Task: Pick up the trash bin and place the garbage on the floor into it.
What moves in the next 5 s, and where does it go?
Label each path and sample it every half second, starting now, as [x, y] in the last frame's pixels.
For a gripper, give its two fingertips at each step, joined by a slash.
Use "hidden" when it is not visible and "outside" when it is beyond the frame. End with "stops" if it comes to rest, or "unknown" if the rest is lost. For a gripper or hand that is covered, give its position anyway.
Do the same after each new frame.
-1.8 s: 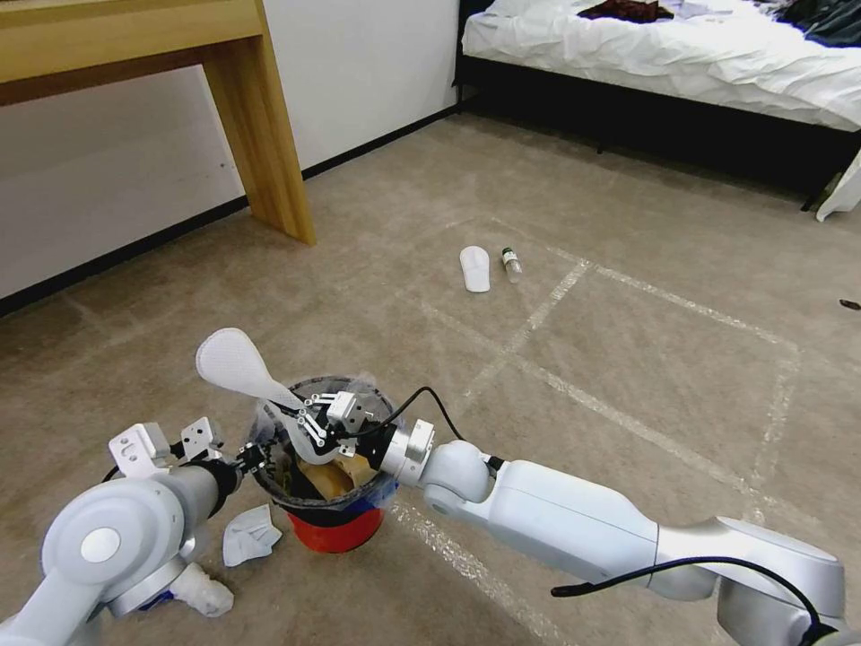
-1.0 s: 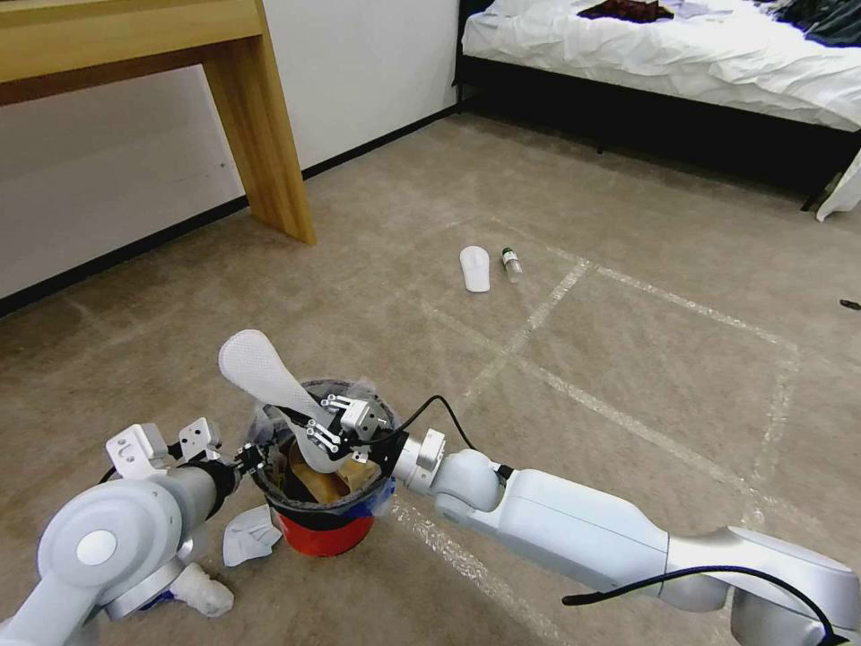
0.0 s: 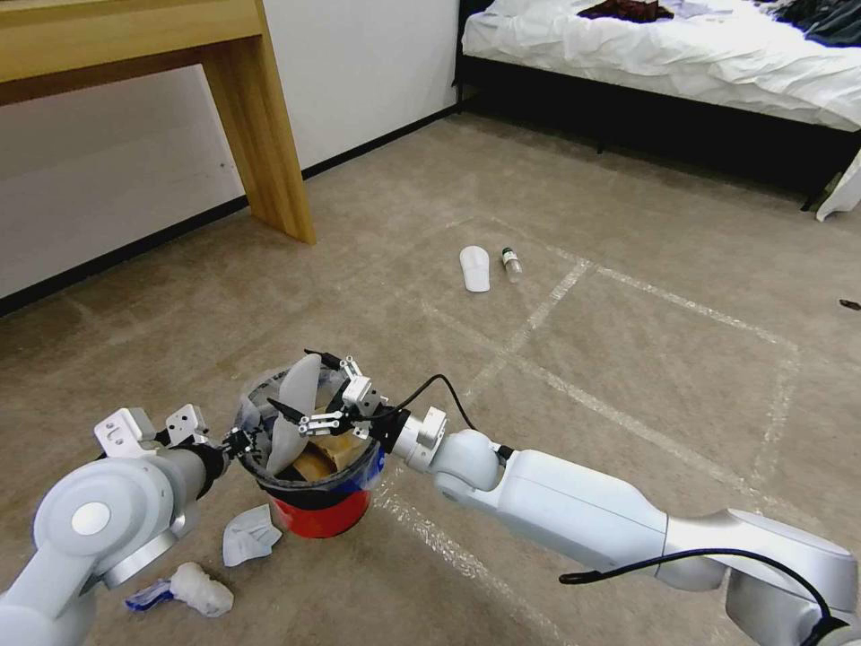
red and black trash bin: [312, 451] [316, 449] [316, 449] [315, 452] [318, 449] [305, 439] [287, 443] [272, 440] [275, 446] stops
white slipper: [293, 413] [317, 408] [343, 416] [343, 417] [344, 415] [334, 405] [318, 408] [304, 405] [308, 411] stops
robot's left gripper: [252, 441]/[254, 439] [253, 438]/[255, 437] [252, 439]/[255, 438] [254, 442]/[256, 441] [257, 441]/[259, 439] [245, 432]/[247, 431] [224, 435]/[226, 433] [206, 434]/[208, 432] [207, 438]/[209, 436] [213, 439]/[215, 438] [214, 439]/[217, 437]
robot's right gripper: [311, 353]/[275, 401] [333, 321]/[294, 368] [365, 260]/[320, 310] [354, 281]/[312, 333] [398, 188]/[347, 230] [560, 174]/[498, 187] [633, 283]/[574, 283] [627, 335]/[566, 336] [621, 349]/[559, 350] [616, 356]/[555, 355] [615, 356]/[554, 354]

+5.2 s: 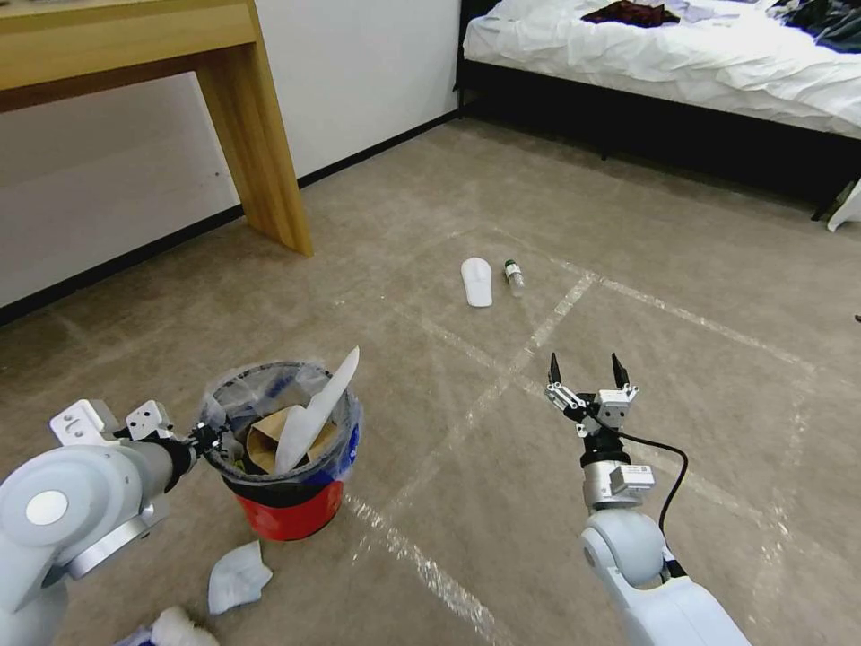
plastic bottle with green cap: [514, 279] [523, 305] [527, 318] [530, 328] [519, 326] [506, 324] [502, 329] [505, 345] [507, 365] [513, 387] [519, 412]

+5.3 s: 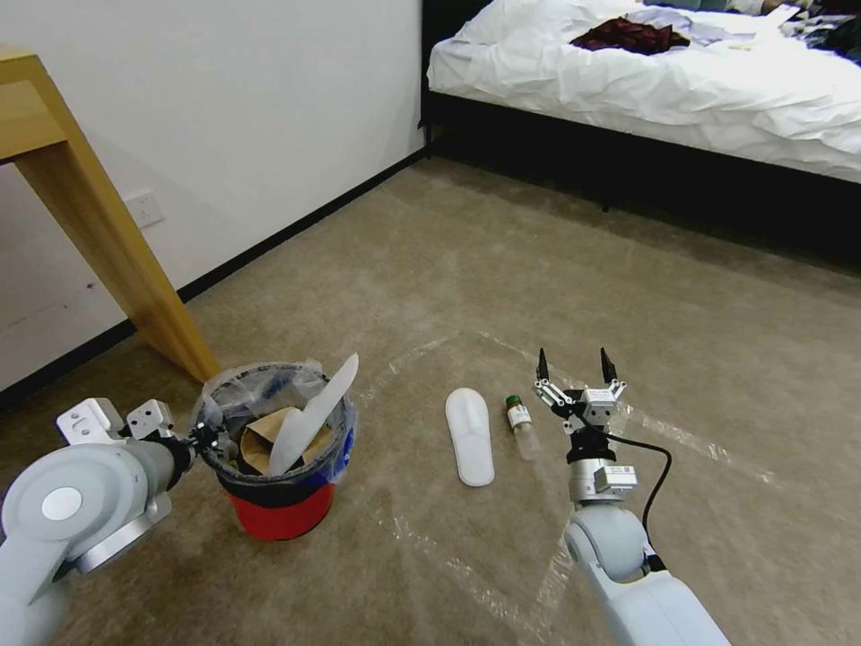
plastic bottle with green cap: [523, 428] [530, 455] stops
robot's right gripper: [604, 352]/[544, 352] [605, 352]/[545, 351] [611, 342]/[550, 342] [624, 309]/[561, 316] [606, 332]/[558, 344] [586, 396]/[538, 403] [562, 413]/[514, 414] [580, 414]/[533, 413] [581, 426]/[536, 425] [585, 432]/[540, 431] [583, 440]/[539, 440]

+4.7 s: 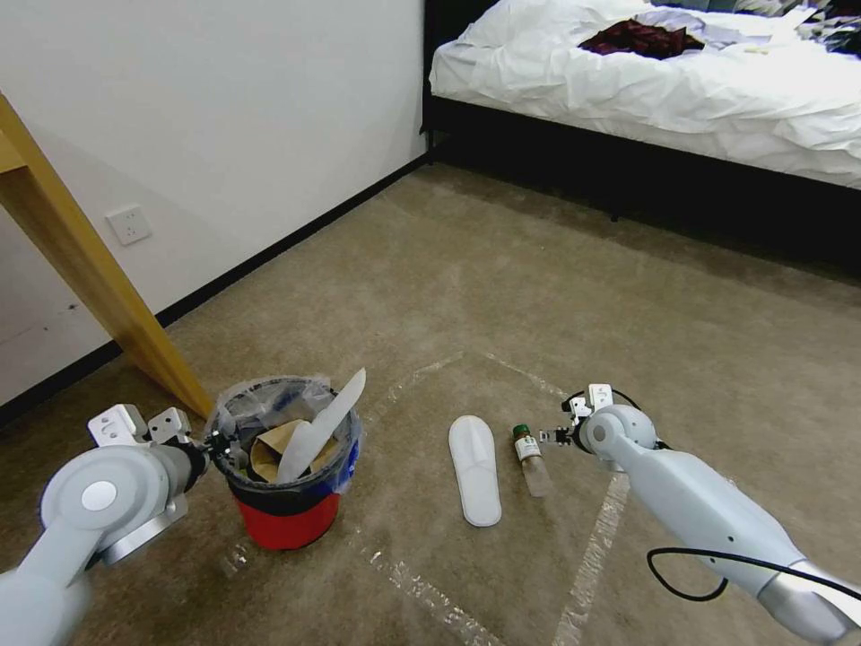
plastic bottle with green cap: [531, 460] [531, 460] [531, 460] [542, 459] [551, 458] [553, 458] [553, 458] [553, 458] [548, 456] [555, 359] [557, 260]
robot's right gripper: [587, 436]/[543, 434] [575, 439]/[533, 441] [576, 448]/[534, 450] [566, 446]/[526, 451] [563, 446]/[524, 452] [571, 451]/[531, 456] [575, 455]/[535, 460] [569, 458]/[534, 463] [556, 458]/[539, 460] [555, 421]/[543, 423] [570, 245]/[555, 248]

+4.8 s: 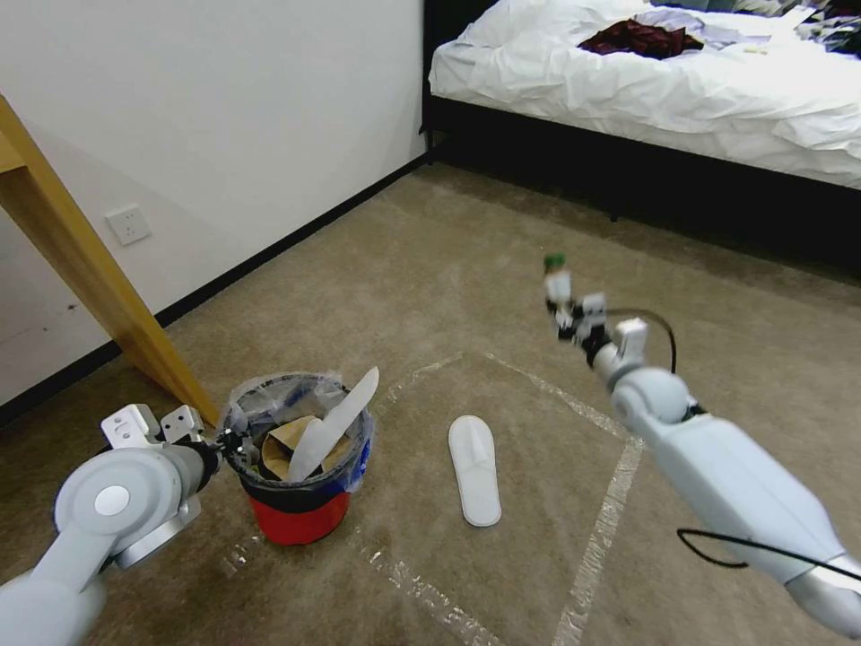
red and black trash bin: [299, 456] [301, 452] [306, 450] [311, 449] [315, 455] [318, 458] [317, 456] [314, 450] [311, 443] [306, 436] [304, 433]
plastic bottle with green cap: [560, 295] [528, 230] [434, 270] [340, 311] [276, 348] [271, 351] [283, 358] [292, 370] [292, 388] [285, 410] [280, 408]
robot's left gripper: [238, 444]/[240, 442] [237, 444]/[240, 443] [244, 440]/[247, 438] [250, 437]/[252, 435] [255, 439]/[257, 438] [257, 442]/[259, 441] [257, 443]/[259, 441] [254, 437]/[256, 436] [253, 434]/[256, 432] [248, 426]/[250, 424] [243, 422]/[246, 420]
robot's right gripper: [564, 299]/[550, 302] [548, 226]/[533, 229] [458, 228]/[446, 236] [336, 308]/[324, 322] [272, 344]/[260, 359] [269, 345]/[257, 359] [283, 350]/[272, 364] [292, 361]/[282, 375] [296, 365]/[279, 390] [304, 361]/[277, 404] [313, 340]/[283, 382]

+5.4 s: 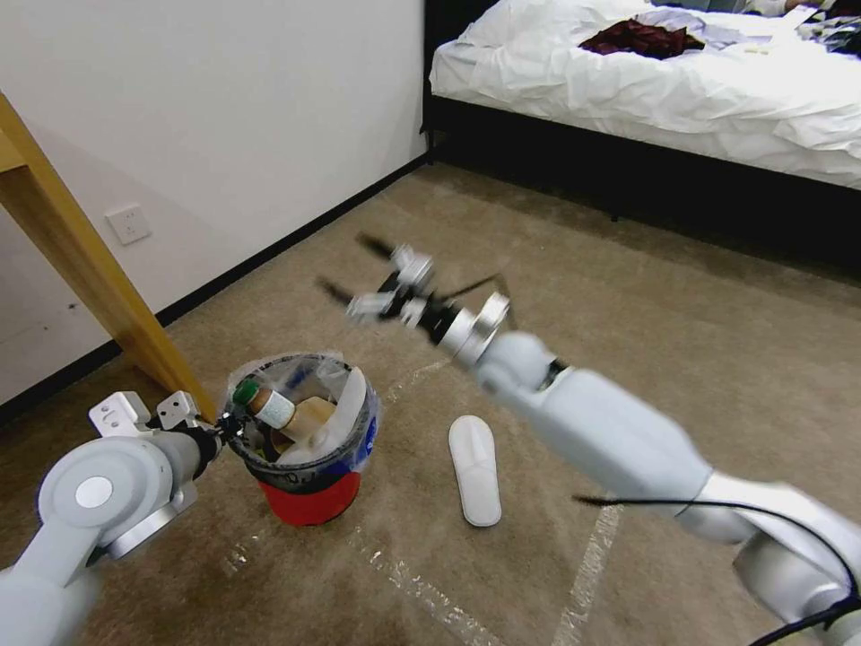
red and black trash bin: [303, 437] [303, 433] [304, 432] [305, 435] [307, 439] [308, 443] [311, 440] [315, 436] [317, 438] stops
plastic bottle with green cap: [278, 410] [277, 408] [277, 405] [280, 410] [282, 414] [284, 418] [287, 414] [290, 410] [292, 413] stops
robot's right gripper: [367, 233]/[325, 276] [485, 161]/[436, 192] [522, 236]/[479, 253] [502, 351]/[460, 352] [477, 387]/[431, 387] [466, 410]/[418, 410] [466, 399]/[420, 395] [480, 404]/[436, 400] [488, 415]/[444, 411] [490, 419]/[448, 416] [490, 428]/[448, 424]

